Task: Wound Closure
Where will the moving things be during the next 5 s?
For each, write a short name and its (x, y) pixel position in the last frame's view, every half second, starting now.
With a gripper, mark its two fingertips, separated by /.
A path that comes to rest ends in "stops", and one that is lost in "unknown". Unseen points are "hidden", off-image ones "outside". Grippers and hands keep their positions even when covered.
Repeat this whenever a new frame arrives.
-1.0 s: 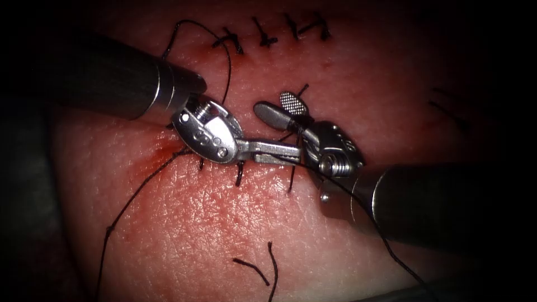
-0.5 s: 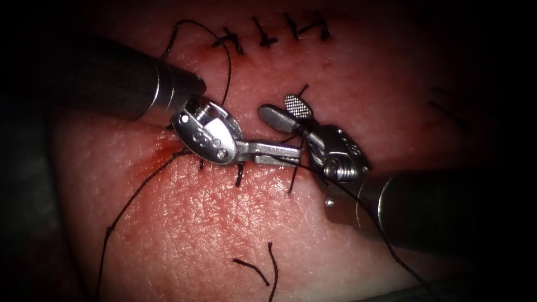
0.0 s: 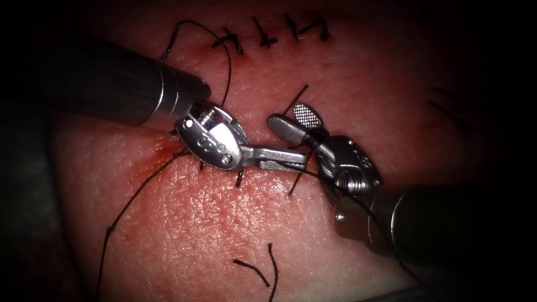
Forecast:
black suture thread: (332, 183) (339, 174) (344, 166) (341, 165) (336, 165) (337, 151) (340, 134) (332, 125) (325, 115) (315, 113) (292, 113)
left gripper: (306, 157)/(304, 168) (317, 147)/(315, 158) (323, 140)/(321, 150) (320, 140)/(318, 150) (314, 136)/(312, 146) (307, 102)/(306, 113) (300, 61)/(300, 72) outside outside outside outside
right gripper: (269, 119)/(296, 105) (279, 112)/(306, 99) (274, 96)/(301, 86) (284, 83)/(292, 81) (284, 82)/(288, 80) (279, 103)/(284, 102) (274, 130)/(279, 128) (277, 151)/(281, 149) (279, 171)/(283, 169) (275, 194)/(279, 190) (279, 204)/(282, 200)

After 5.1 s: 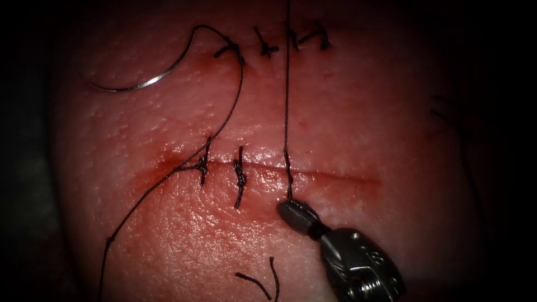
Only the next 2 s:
right gripper: (279, 206)/(283, 202) (269, 214)/(272, 210) (259, 222)/(261, 218) (257, 229)/(258, 226) (260, 236)/(259, 232)

